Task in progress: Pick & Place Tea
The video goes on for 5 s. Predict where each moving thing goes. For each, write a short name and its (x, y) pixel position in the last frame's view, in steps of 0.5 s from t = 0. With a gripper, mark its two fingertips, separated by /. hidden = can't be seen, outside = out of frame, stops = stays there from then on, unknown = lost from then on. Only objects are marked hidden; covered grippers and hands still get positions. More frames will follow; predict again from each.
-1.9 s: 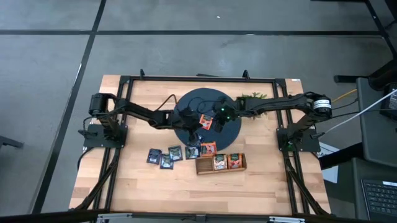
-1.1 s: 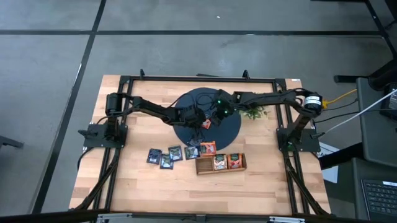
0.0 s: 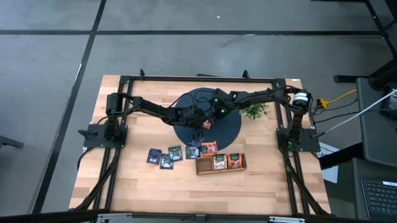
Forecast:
orange tea packet 1: (205, 123) (205, 123) (205, 124) (208, 125) (218, 132) (232, 155) (235, 157) (236, 160) stops
robot's left gripper: (202, 125)/(202, 125) (202, 125)/(202, 126) (200, 127)/(200, 127) (195, 130)/(196, 130) (195, 130)/(195, 130) (194, 131)/(194, 131) (195, 130)/(195, 131) (195, 130)/(195, 130) (202, 132)/(202, 133) (205, 139)/(205, 139) (204, 139)/(204, 139)
robot's right gripper: (210, 120)/(213, 118) (212, 120)/(212, 120) (212, 120)/(212, 120) (212, 121)/(212, 121) (224, 127)/(224, 127) (237, 148)/(237, 148) (239, 155)/(239, 155) (240, 153)/(240, 152) (239, 155)/(239, 151) (234, 151)/(234, 146) (236, 154)/(236, 150)

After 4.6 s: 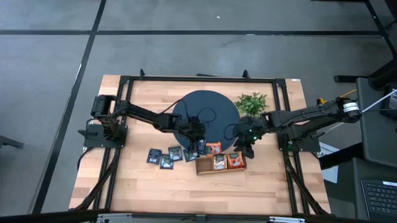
robot's left gripper: (205, 139)/(205, 139) (204, 139)/(204, 139) (204, 139)/(204, 139) (204, 139)/(204, 139) (204, 139)/(204, 139) (204, 139)/(204, 139) (205, 140)/(205, 140) (207, 147)/(207, 147) stops
robot's right gripper: (234, 151)/(234, 147) (236, 155)/(236, 151) (238, 155)/(238, 154) (239, 154)/(239, 154) (241, 154)/(241, 153) (240, 156)/(240, 155) (238, 159)/(238, 155) (229, 144)/(229, 139) (226, 140)/(228, 136) (225, 142)/(227, 139) (223, 143)/(225, 140)

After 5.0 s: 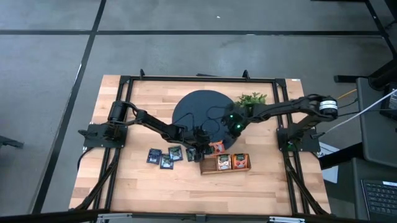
orange tea packet 2: (216, 147) (216, 148) (216, 149) (217, 147) (222, 140) (227, 133) (229, 128) (226, 132) (223, 136) stops
orange tea packet 3: (216, 148) (216, 149) (216, 149) (217, 147) (222, 140) (226, 133) (229, 128) (225, 130) (222, 133) stops
robot's left gripper: (208, 147)/(208, 147) (208, 147)/(208, 147) (209, 147)/(209, 147) (209, 147)/(209, 147) (208, 148)/(208, 148) (212, 145)/(212, 145) (214, 134)/(214, 135) (214, 134)/(214, 134) (214, 134)/(214, 134) (213, 137)/(213, 137) (216, 138)/(216, 138)
robot's right gripper: (223, 143)/(225, 140) (222, 147)/(225, 144) (219, 147)/(221, 145) (220, 146)/(220, 146) (220, 141)/(221, 141) (229, 126)/(229, 126) (234, 126)/(234, 126) (226, 131)/(226, 131) (224, 129)/(225, 126) (232, 130)/(233, 125) (234, 133)/(235, 129)

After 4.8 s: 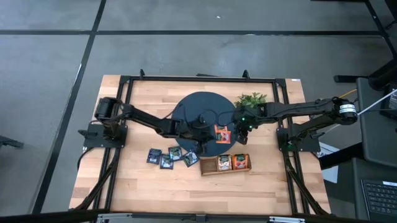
orange tea packet 2: (223, 137) (223, 137) (222, 136) (223, 136) (223, 136) (223, 136) (225, 134) (227, 133) (232, 130) (233, 128) (230, 125)
robot's left gripper: (214, 138)/(214, 139) (220, 139)/(220, 139) (218, 138)/(218, 138) (217, 139)/(217, 139) (217, 139)/(217, 140) (217, 139)/(217, 139) (218, 139)/(218, 140) (217, 142)/(217, 142) (219, 140)/(219, 140) (224, 134)/(224, 135) (220, 113)/(221, 116)
robot's right gripper: (234, 134)/(236, 129) (233, 133)/(235, 129) (233, 136)/(235, 132) (231, 135)/(234, 131) (228, 137)/(231, 133) (226, 136)/(228, 133) (227, 135)/(227, 135) (228, 135)/(228, 135) (236, 128)/(236, 127) (239, 128)/(239, 128) (235, 125)/(235, 124)

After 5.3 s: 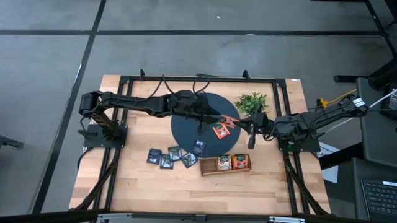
orange tea packet 2: (229, 121) (229, 122) (228, 122) (227, 122) (226, 124) (223, 128) (219, 138) (220, 142) (222, 137) (223, 132) (224, 134)
robot's left gripper: (220, 115)/(221, 120) (219, 114)/(219, 120) (220, 116)/(220, 122) (223, 118)/(223, 123) (223, 124)/(223, 124) (219, 132)/(219, 132) (216, 138)/(216, 138) (217, 142)/(217, 142) (220, 135)/(220, 135) stops
robot's right gripper: (233, 122)/(234, 121) (234, 123)/(234, 123) (233, 122)/(233, 121) (230, 124)/(230, 124) (230, 125)/(230, 123) (230, 129)/(231, 124) (232, 115)/(235, 110) (229, 131)/(229, 126) (224, 135)/(225, 130) (223, 134)/(223, 129) (223, 132)/(223, 132)

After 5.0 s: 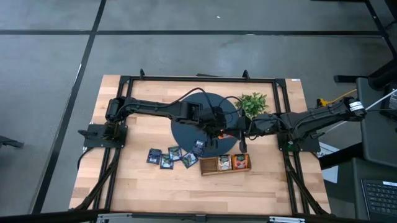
orange tea packet 2: (224, 134) (230, 142) (234, 149) (238, 155) (240, 159) (241, 161) stops
robot's left gripper: (221, 134)/(221, 134) (217, 137)/(217, 138) (221, 144)/(221, 144) (223, 144)/(223, 145) (223, 146)/(223, 146) (223, 145)/(223, 146) (223, 145)/(223, 146) (222, 145)/(222, 146) (220, 146)/(220, 146) stops
robot's right gripper: (223, 132)/(223, 132) (229, 139)/(229, 139) (242, 149)/(242, 149) (242, 151)/(242, 151) (243, 150)/(243, 149) (242, 150)/(243, 148) (241, 151)/(241, 147) (240, 159)/(240, 155) (240, 160)/(240, 156) (242, 157)/(242, 157) (242, 157)/(242, 157)

